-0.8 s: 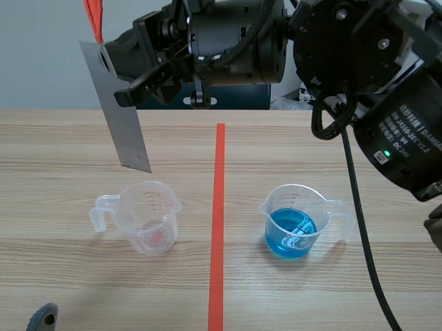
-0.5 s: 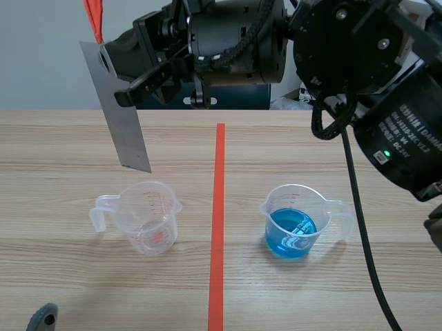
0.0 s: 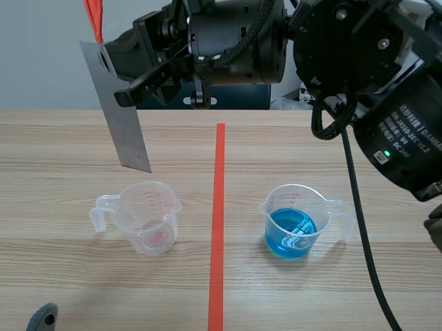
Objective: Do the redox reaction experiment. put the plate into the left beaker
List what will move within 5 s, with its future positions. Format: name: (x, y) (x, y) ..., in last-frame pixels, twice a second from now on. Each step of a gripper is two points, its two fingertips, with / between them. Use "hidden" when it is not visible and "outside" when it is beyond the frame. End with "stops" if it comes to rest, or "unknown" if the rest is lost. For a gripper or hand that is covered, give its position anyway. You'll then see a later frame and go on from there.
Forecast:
metal plate with red tab: (119, 108) (119, 108) (124, 120) (128, 133) (133, 146) (135, 168) (138, 191) (136, 200) (134, 204) (132, 209) (131, 213)
robot's right gripper: (109, 55)/(110, 55) (109, 55)/(110, 55) (105, 63)/(105, 62) (109, 85)/(110, 85) (126, 102)/(127, 101) (124, 134)/(125, 133) (129, 160)/(129, 159) (126, 164)/(126, 163) (112, 172)/(112, 171) (118, 178)/(119, 177) (104, 186)/(151, 141)

